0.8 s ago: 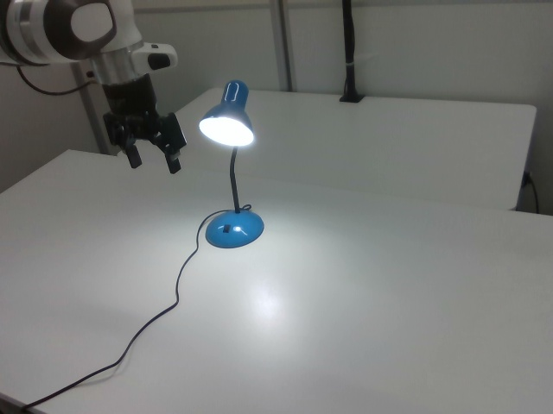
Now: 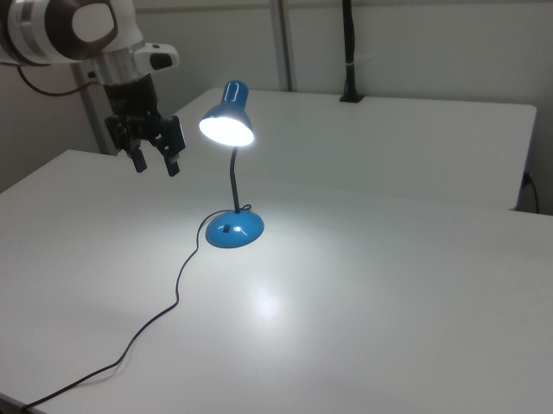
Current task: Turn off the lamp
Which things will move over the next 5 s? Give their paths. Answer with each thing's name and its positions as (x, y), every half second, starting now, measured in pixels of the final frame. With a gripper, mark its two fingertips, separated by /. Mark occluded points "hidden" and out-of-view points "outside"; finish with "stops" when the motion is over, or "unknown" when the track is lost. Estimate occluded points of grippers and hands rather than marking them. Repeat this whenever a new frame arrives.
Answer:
gripper: (175, 173)/(146, 170) (163, 177)/(163, 177) (172, 183)/(171, 183) (199, 216)/(198, 216) (216, 232)/(216, 232) (225, 228)/(225, 228) (225, 230)/(224, 230) (225, 230)/(225, 230) (225, 234)/(224, 234) (209, 245)/(209, 245) (180, 213)/(178, 213)

